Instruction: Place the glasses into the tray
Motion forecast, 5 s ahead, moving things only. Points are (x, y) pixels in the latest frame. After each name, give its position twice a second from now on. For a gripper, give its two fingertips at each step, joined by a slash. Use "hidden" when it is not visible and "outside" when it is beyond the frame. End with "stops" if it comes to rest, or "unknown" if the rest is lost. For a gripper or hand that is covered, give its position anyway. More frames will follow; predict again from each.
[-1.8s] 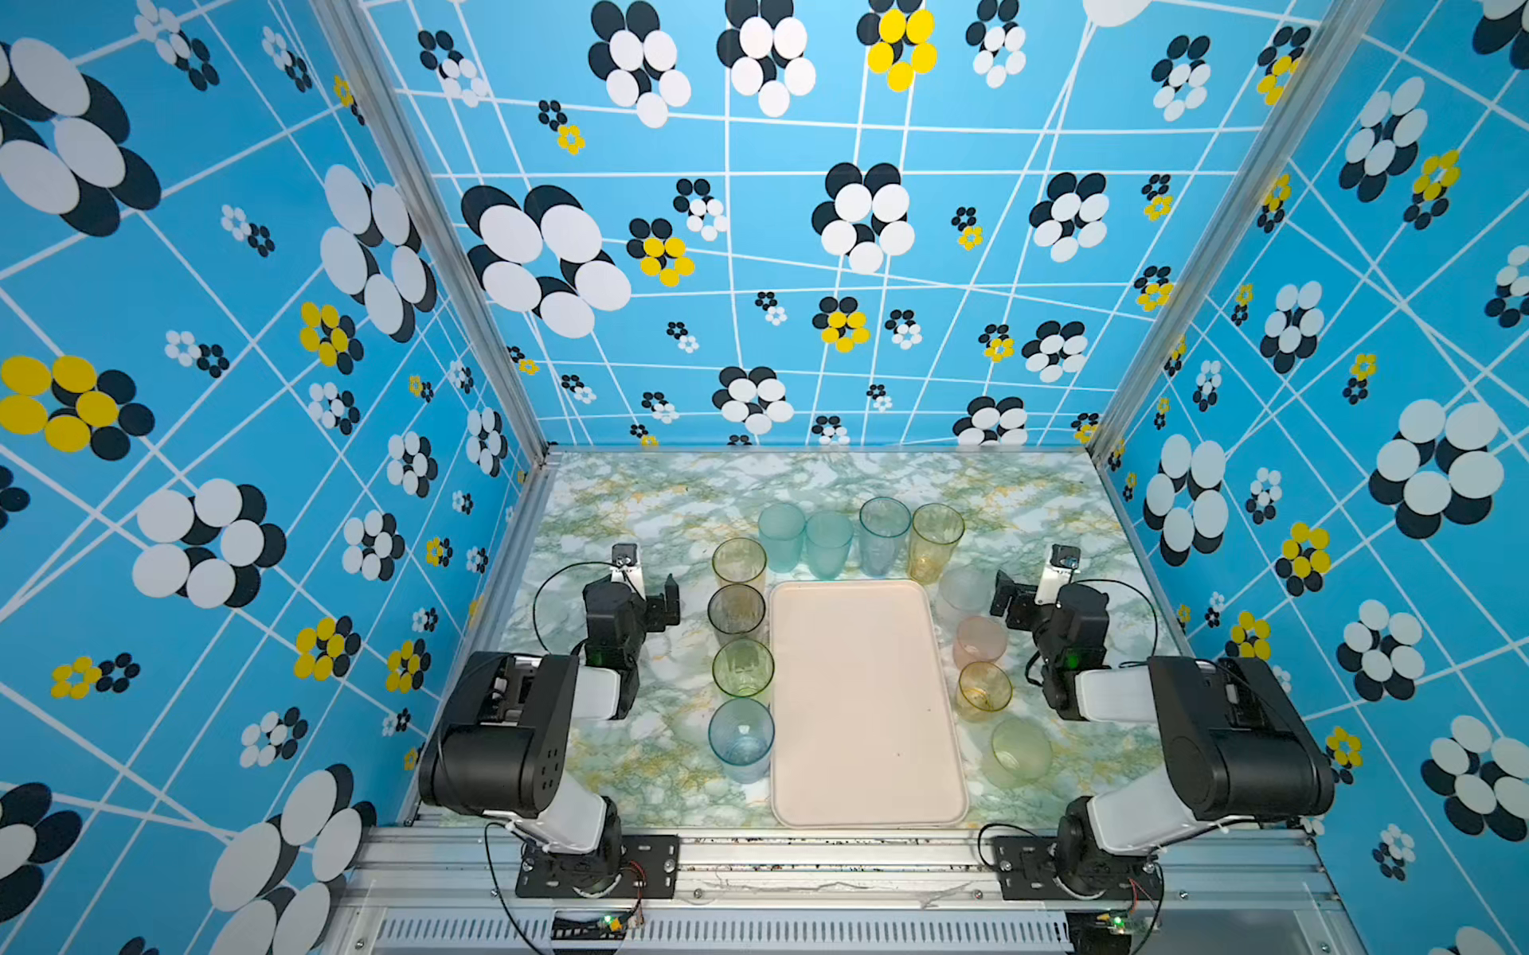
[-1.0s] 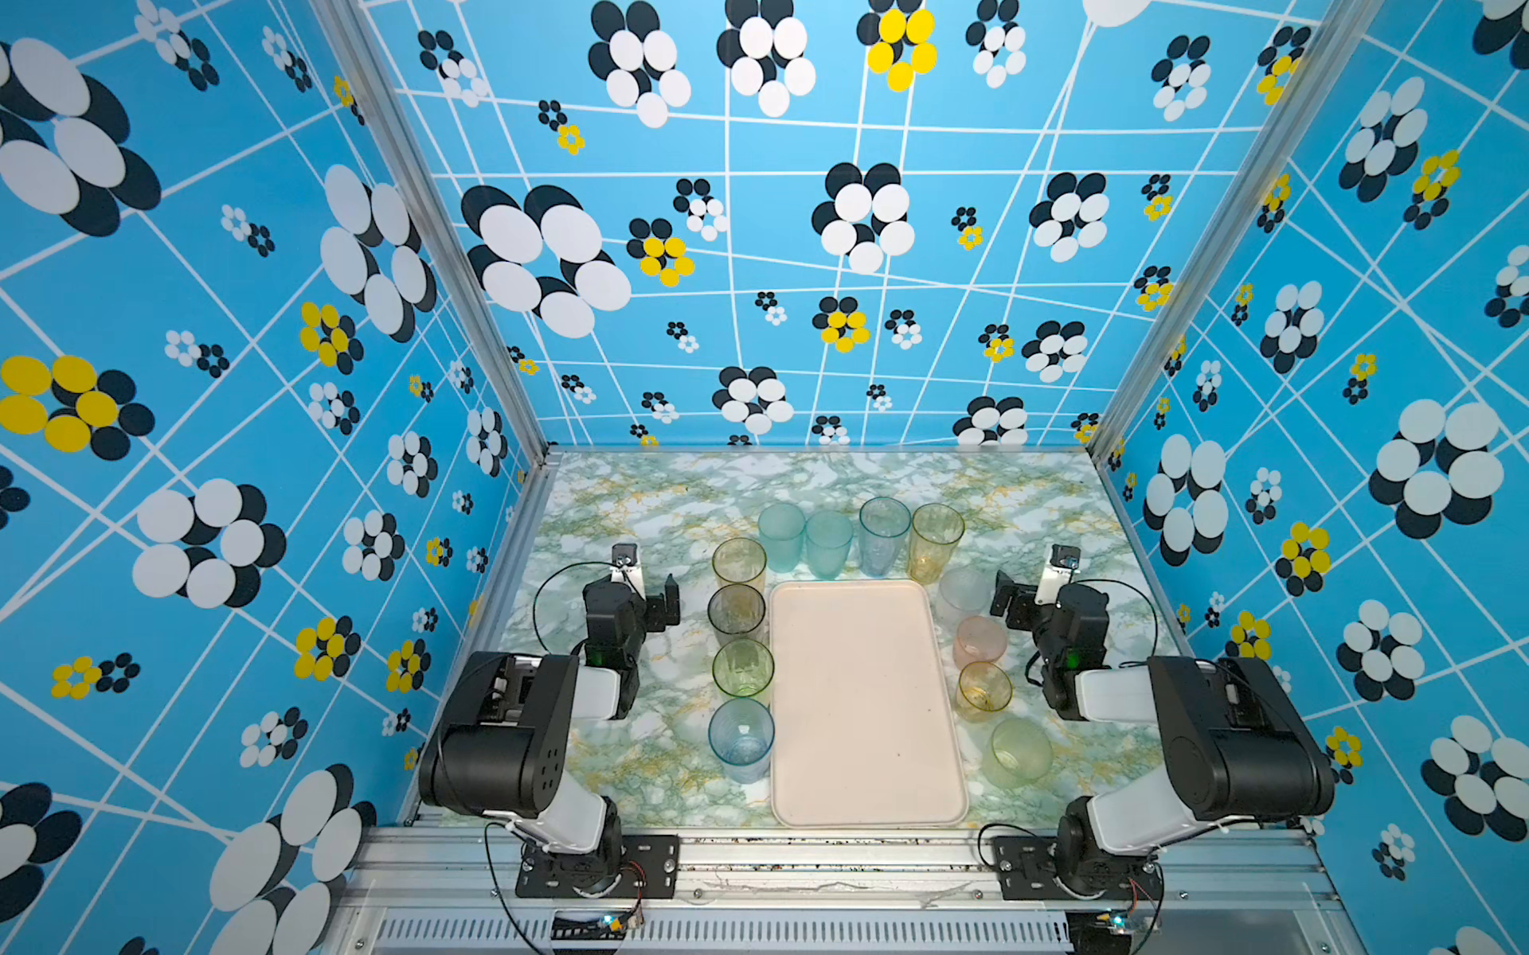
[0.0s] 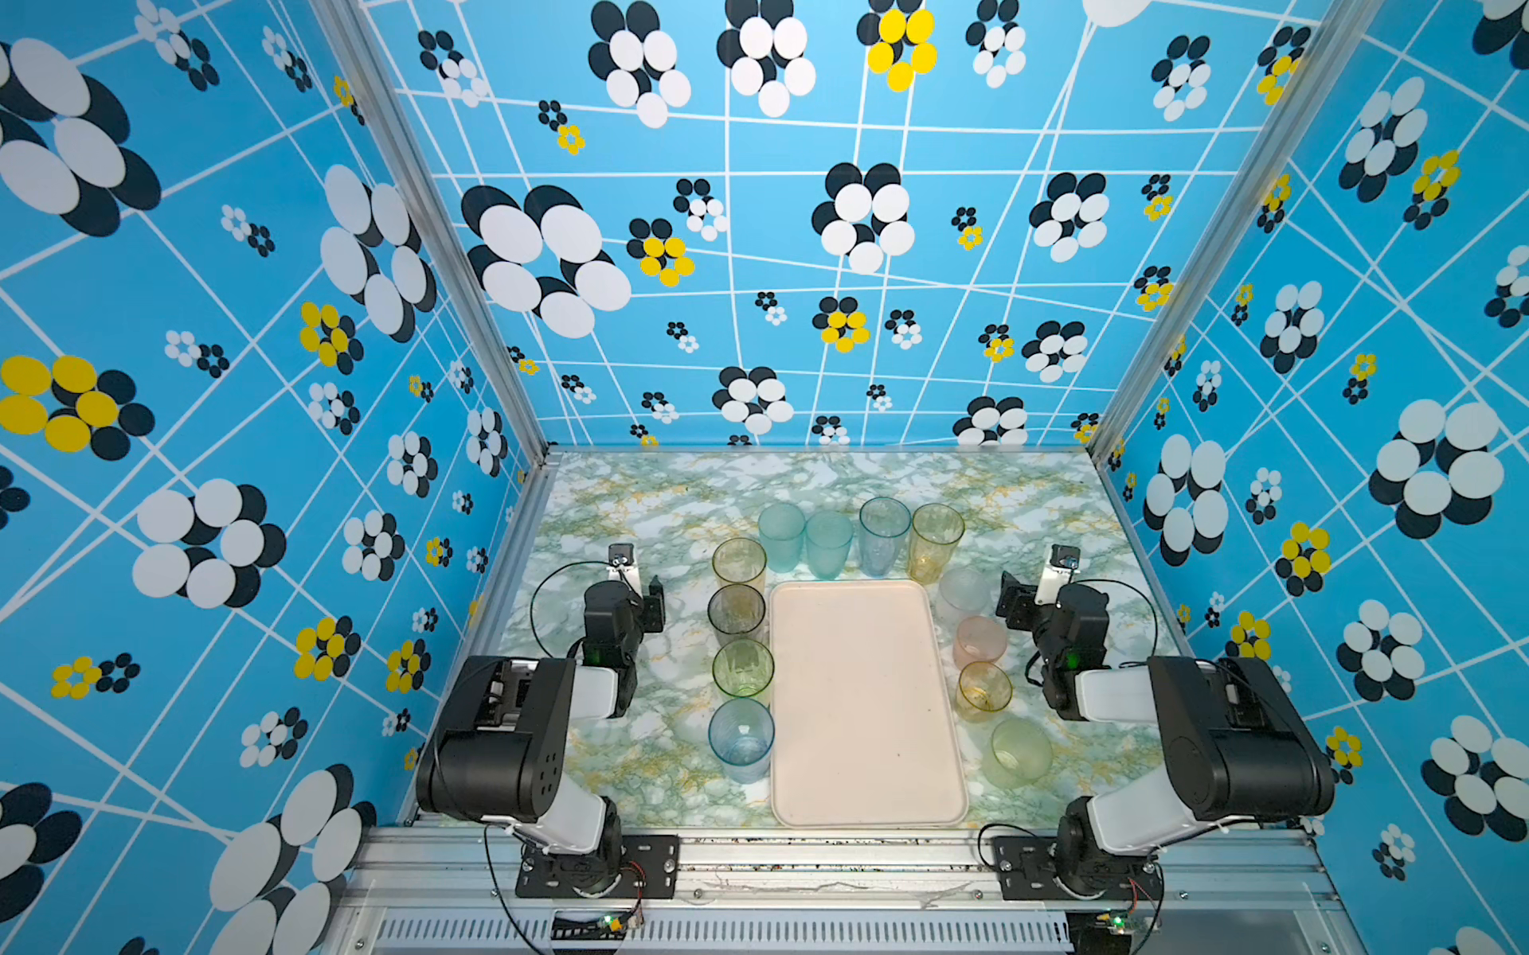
frosted clear glass: (960, 597) (960, 597) (960, 597) (960, 597) (960, 597) (960, 597) (960, 593) (964, 584) (955, 567) (915, 552) (867, 566)
robot's left gripper: (623, 579)/(656, 579) (604, 527)/(630, 524) (624, 515)/(646, 513) (665, 521)/(685, 521) stops
robot's right gripper: (1005, 574)/(1052, 580) (1017, 567)/(1059, 575) (1033, 521)/(1062, 529) (996, 583)/(1015, 589) (987, 586)/(1002, 590) (976, 586)/(988, 589) (982, 586)/(989, 588) (985, 590)/(986, 590) (1007, 568)/(1008, 568) (920, 551)/(921, 551) (842, 568)/(842, 568)

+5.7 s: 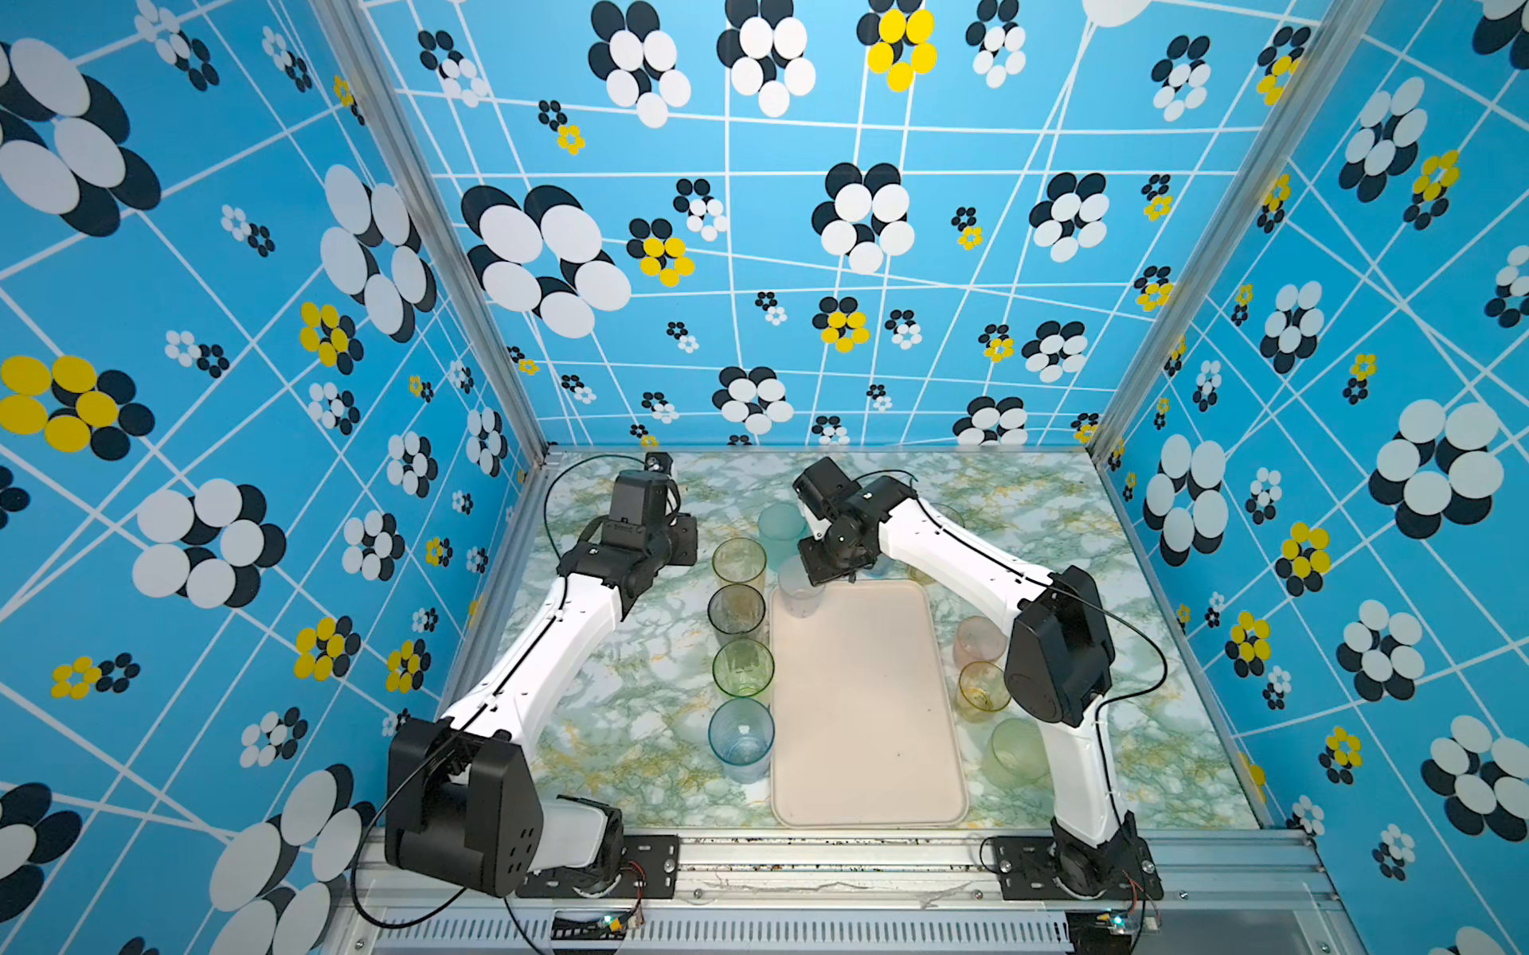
robot's left gripper: (668, 526)/(687, 526) (670, 529)/(690, 530) (671, 529)/(690, 530) (671, 529)/(690, 530) (671, 529)/(691, 530) (693, 531)/(711, 534) (829, 573)/(838, 578) (950, 672)/(958, 681) (990, 721)/(999, 732) (989, 727)/(998, 738) (1002, 725)/(1012, 736)
robot's right gripper: (820, 569)/(821, 569) (818, 574)/(819, 574) (816, 573)/(818, 573) (814, 574)/(820, 572) (815, 576)/(826, 572) (875, 561)/(891, 557) (1010, 581)/(1035, 587) (1044, 570)/(1065, 583) stops

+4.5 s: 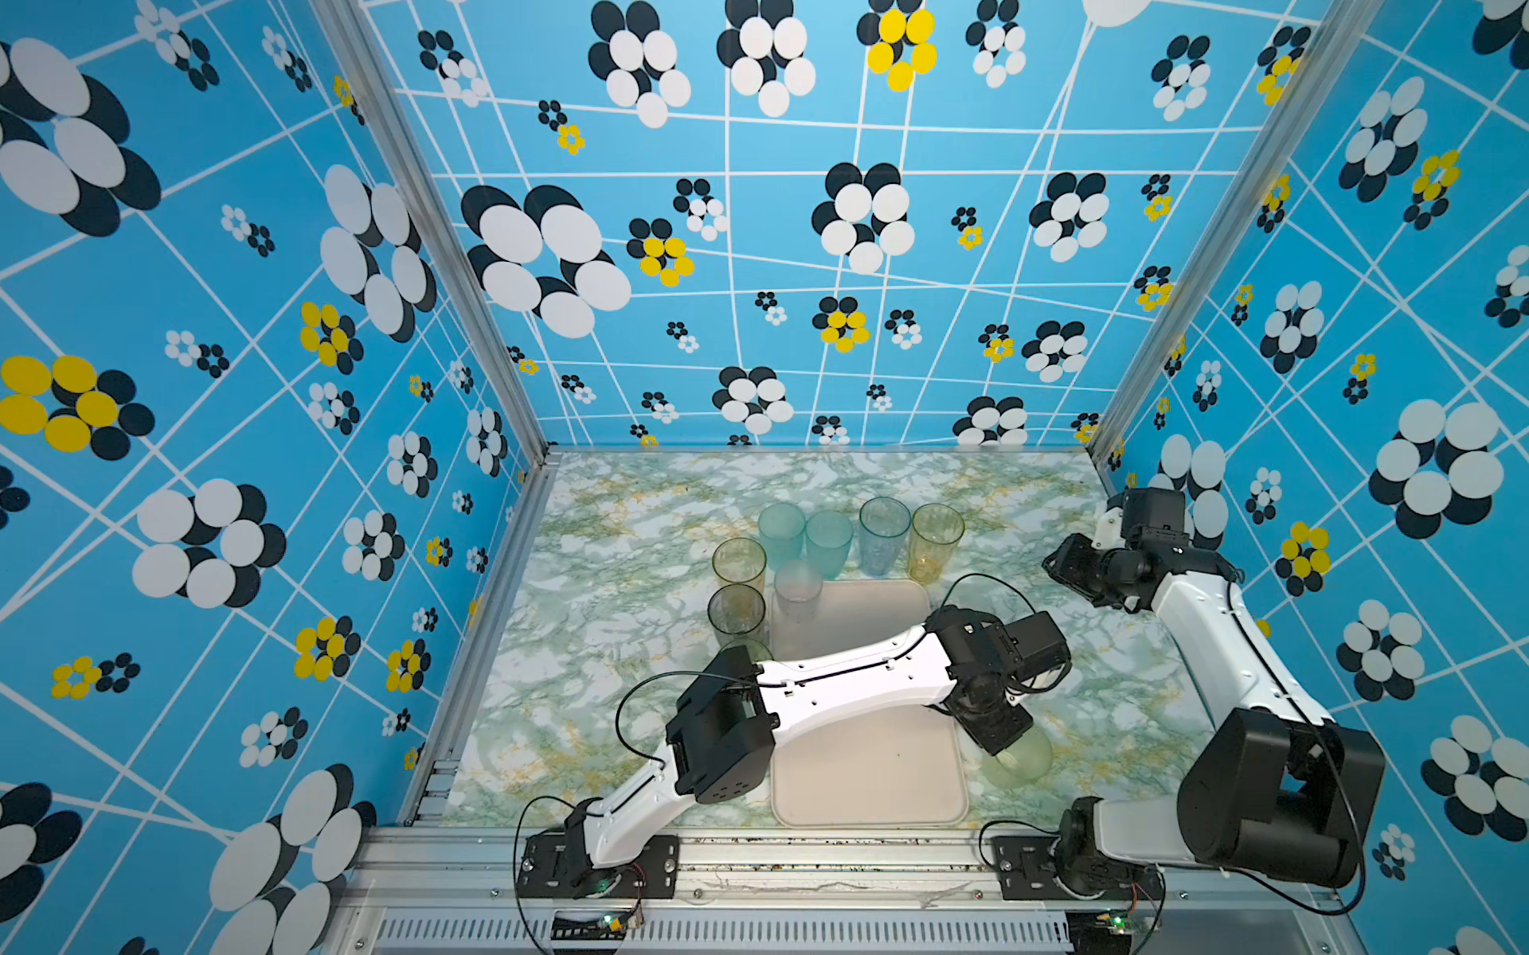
frosted pale green glass: (1018, 752) (1018, 752) (1016, 752) (1011, 752) (1013, 750) (964, 697) (916, 644) (874, 600) (863, 590) stops
robot's left gripper: (989, 727)/(998, 738) (1002, 725)/(1012, 736) (996, 724)/(1005, 733) (995, 728)/(998, 731) (997, 732)/(998, 734) (979, 716)/(980, 717) (896, 616)/(897, 617) (855, 585)/(856, 586) (847, 577)/(849, 578) stops

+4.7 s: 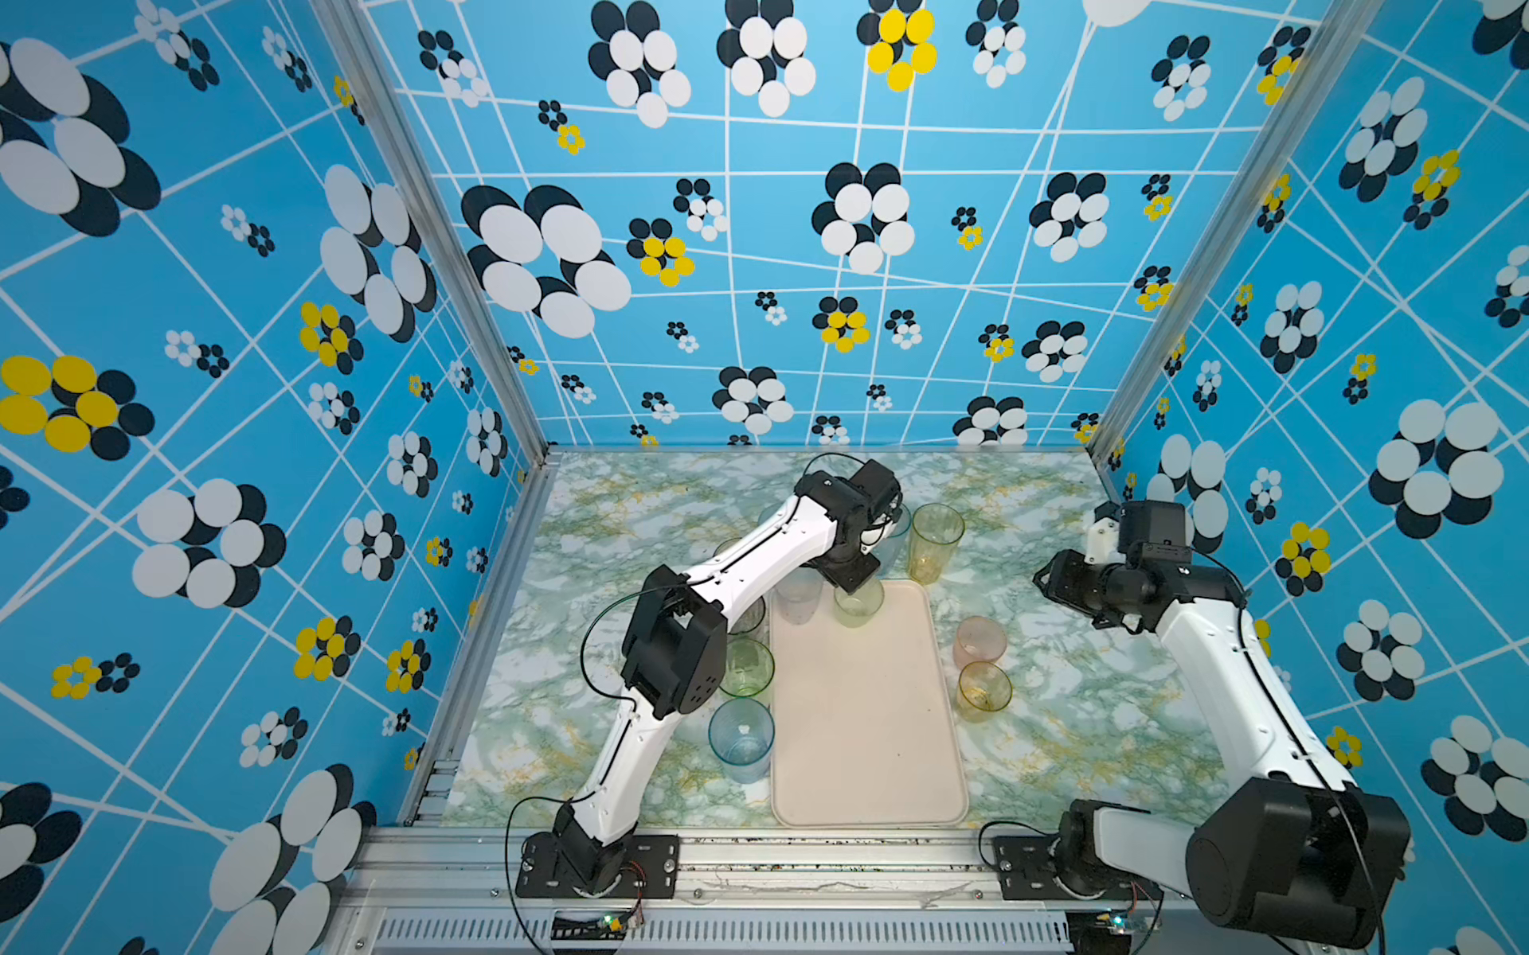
robot's left gripper: (844, 578)/(845, 579) (841, 576)/(847, 582) (838, 569)/(846, 576) (838, 565)/(846, 573) (836, 562)/(845, 570) (838, 554)/(847, 562) (810, 523)/(822, 532) (709, 536)/(722, 539) (698, 545)/(711, 546) stops
robot's right gripper: (1035, 578)/(1058, 589) (1036, 578)/(1059, 588) (1036, 581)/(1060, 592) (1037, 583)/(1061, 594) (1037, 586)/(1062, 596) (1036, 586)/(1061, 597) (1035, 604)/(1058, 612) (1012, 627)/(1025, 632) (1003, 631)/(1015, 635) (997, 637)/(1007, 640) (998, 640)/(1003, 642)

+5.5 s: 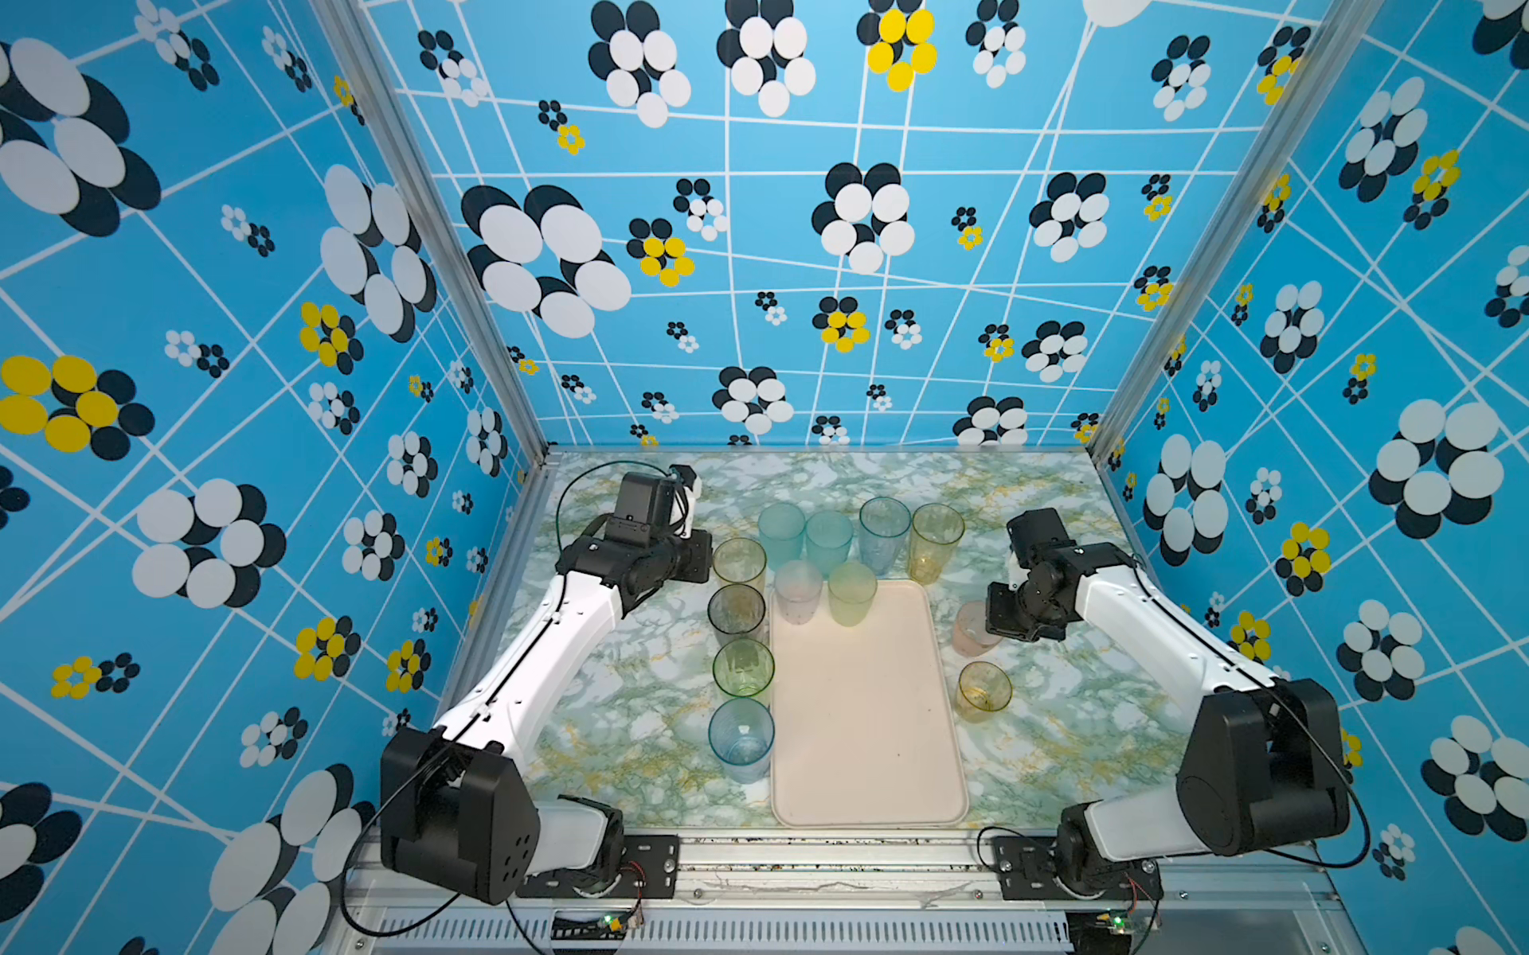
pink glass: (977, 628) (955, 600) (917, 594) (910, 592) stops
robot's right gripper: (999, 629)/(1001, 629) (969, 591)/(971, 591) (938, 590)/(940, 589) (931, 588)/(932, 587) (927, 587)/(928, 587) (922, 584)/(925, 584) (919, 584)/(930, 583) (921, 576)/(937, 575) (958, 580)/(973, 578) (999, 658)/(1013, 658) (1005, 679)/(1017, 680)

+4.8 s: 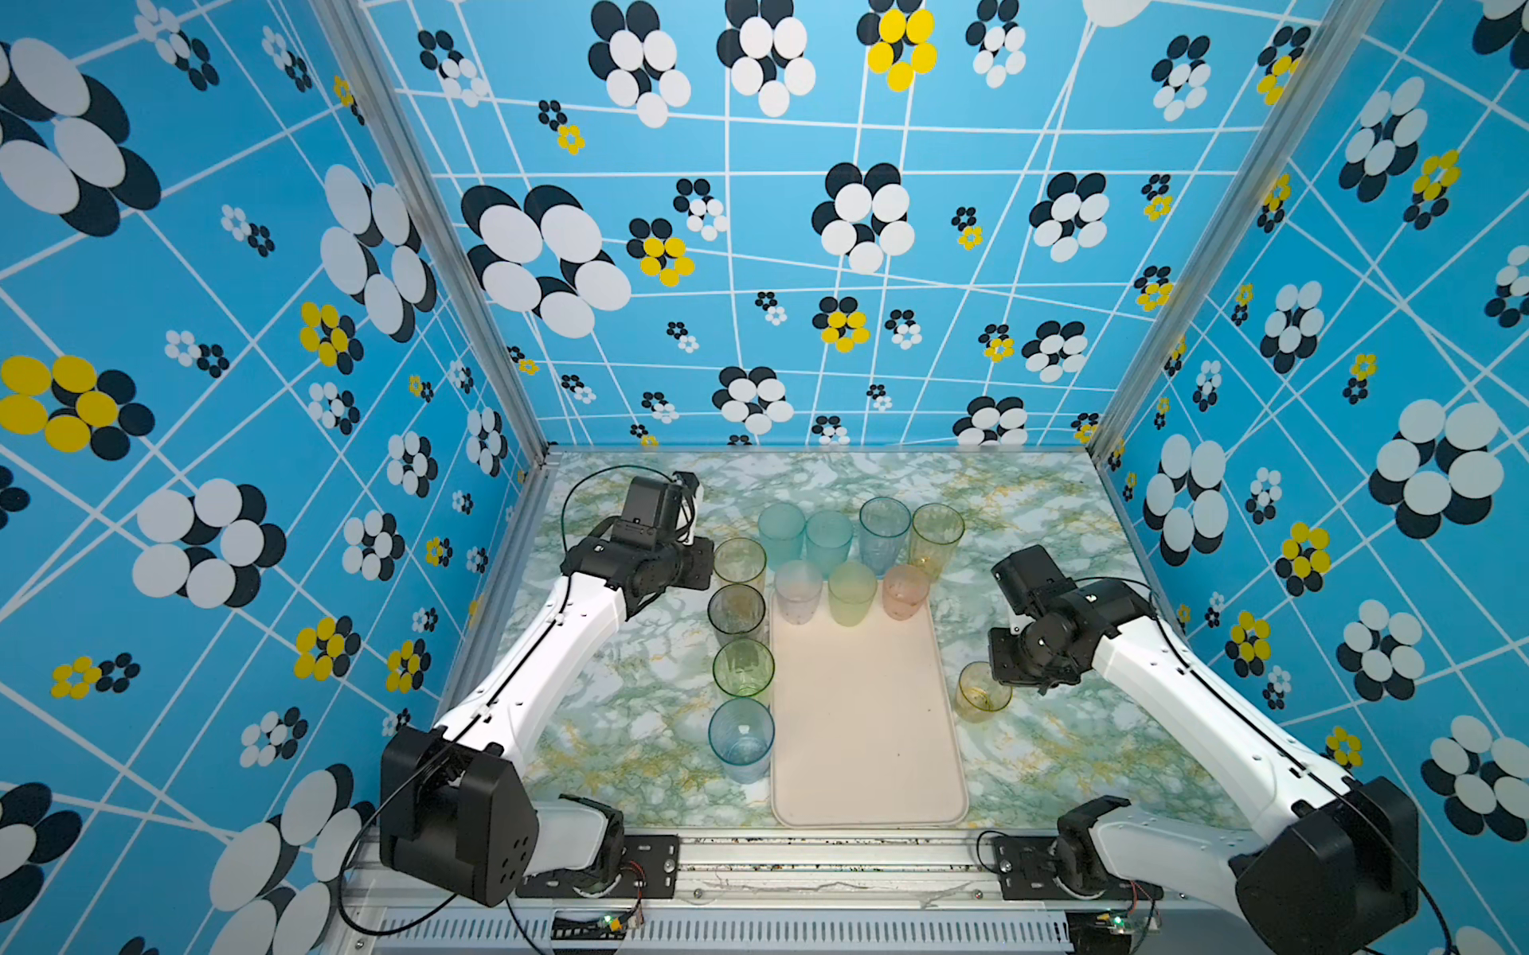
short amber glass: (982, 690) (982, 690) (982, 690) (979, 690) (934, 667) (888, 644) (836, 630) (807, 630) (805, 637) stops
robot's right gripper: (1004, 672)/(1017, 673) (1003, 683)/(1015, 685) (1003, 684)/(1014, 686) (1000, 690)/(1006, 691) (1003, 684)/(1005, 684) (951, 629)/(953, 629) (854, 625)/(855, 625) (825, 622)/(826, 621) stops

